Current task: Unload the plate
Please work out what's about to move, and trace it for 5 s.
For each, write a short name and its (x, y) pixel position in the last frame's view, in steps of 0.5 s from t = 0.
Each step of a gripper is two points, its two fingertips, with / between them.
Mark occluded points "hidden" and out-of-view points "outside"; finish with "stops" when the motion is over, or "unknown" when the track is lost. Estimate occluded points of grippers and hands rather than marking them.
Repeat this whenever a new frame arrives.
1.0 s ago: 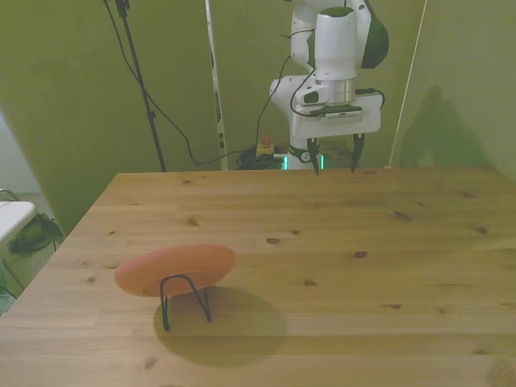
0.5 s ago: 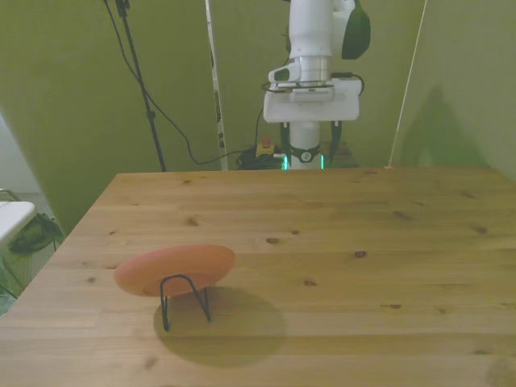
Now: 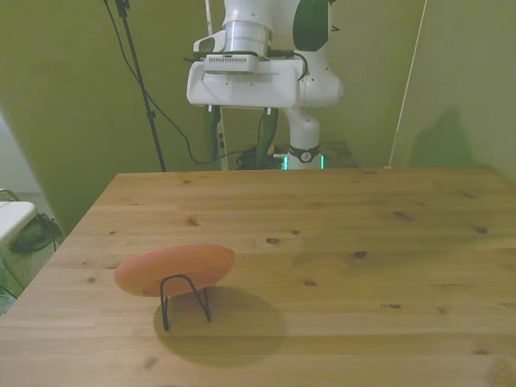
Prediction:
orange plate: (175, 270) (175, 270) (175, 270) (175, 270) (173, 272) (165, 279) (156, 287) (194, 242) (232, 198) (258, 222) (277, 293)
black wire plate stand: (184, 300) (184, 300) (184, 300) (184, 300) (183, 301) (177, 305) (171, 310) (170, 306) (168, 302) stops
gripper: (219, 159)/(259, 163) (194, 179)/(237, 186) (170, 224)/(217, 233) (183, 251)/(232, 259) (188, 254)/(236, 261) (199, 256)/(223, 260) (207, 258)/(211, 259) (204, 243)/(204, 243) (249, 160)/(249, 160) (336, 223)/(336, 223) (329, 285)/(329, 285)

